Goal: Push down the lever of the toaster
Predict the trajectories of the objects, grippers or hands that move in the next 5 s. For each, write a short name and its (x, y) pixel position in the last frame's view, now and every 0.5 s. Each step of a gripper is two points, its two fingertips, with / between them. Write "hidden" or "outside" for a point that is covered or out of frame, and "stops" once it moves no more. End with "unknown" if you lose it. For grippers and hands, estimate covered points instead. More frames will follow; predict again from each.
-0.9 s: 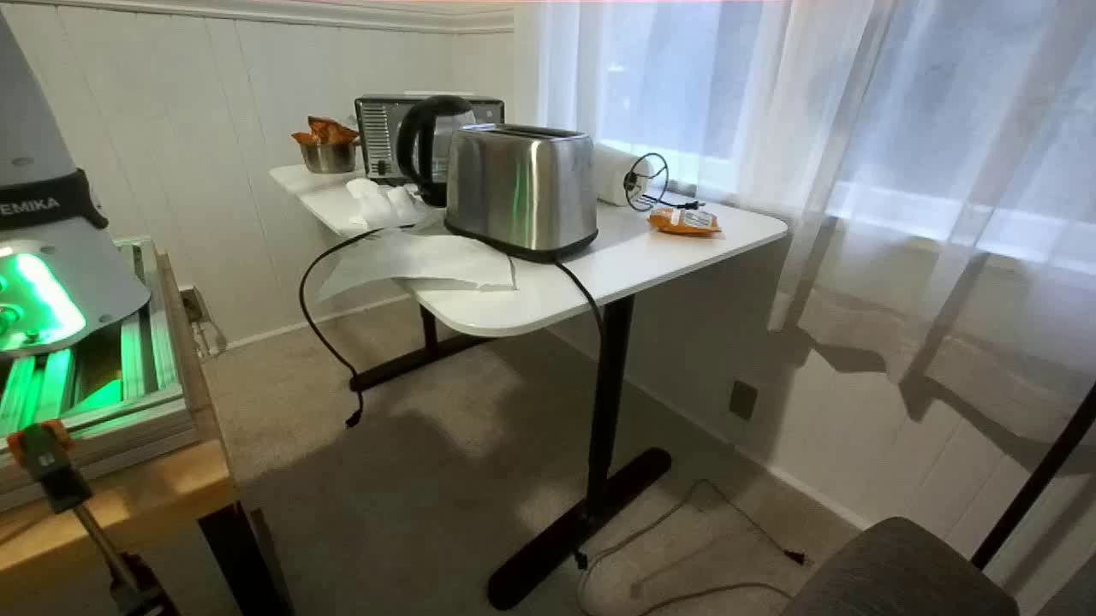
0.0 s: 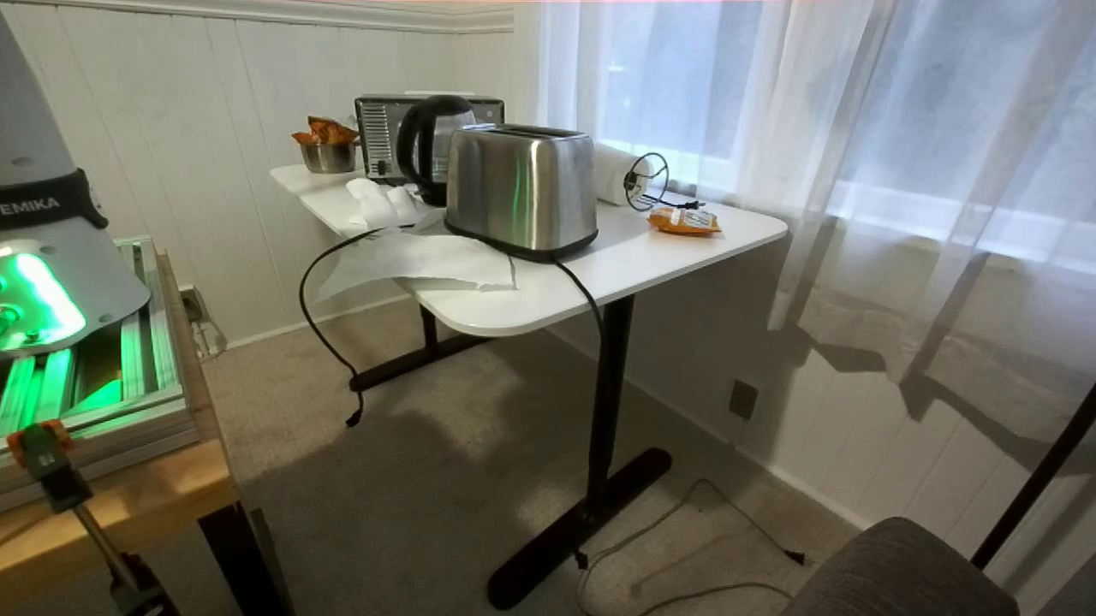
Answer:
gripper: outside outside outside outside (415, 15)/(419, 16) (420, 56)/(420, 57) (434, 73)/(435, 73) (436, 75)/(436, 75) (440, 103)/(441, 103) (450, 122)/(451, 122) (464, 142)/(464, 142)

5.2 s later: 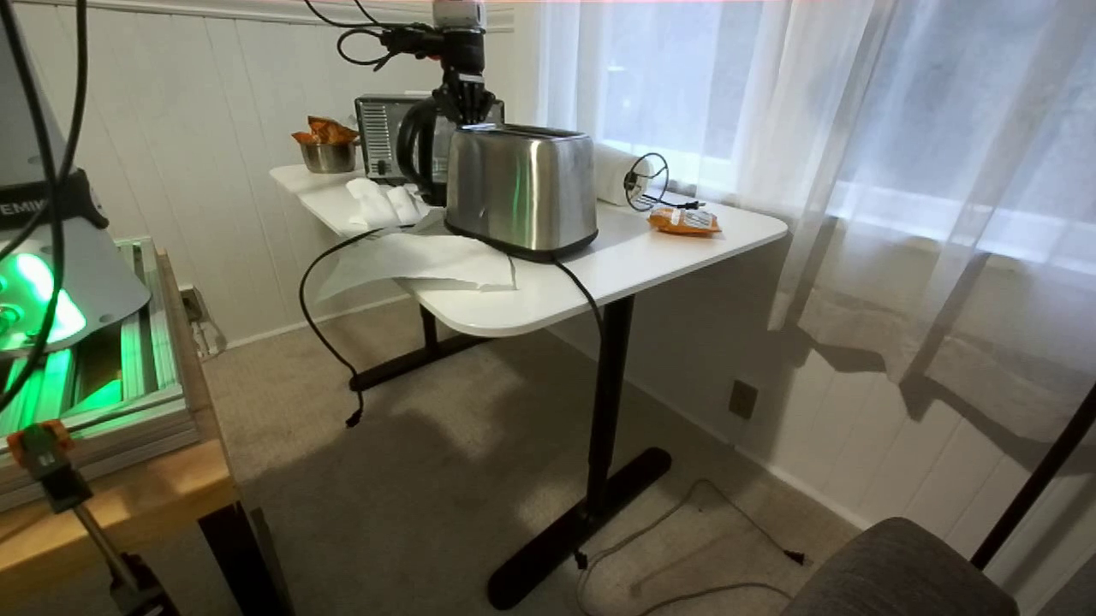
gripper: (470, 148)/(470, 148) (475, 154)/(476, 154) (474, 174)/(474, 174) (474, 182)/(474, 182) (473, 183)/(474, 183) (473, 183)/(473, 183) (468, 182)/(469, 182) (459, 153)/(459, 153) (444, 90)/(445, 90) (408, 28)/(417, 32) outside/(393, 2)

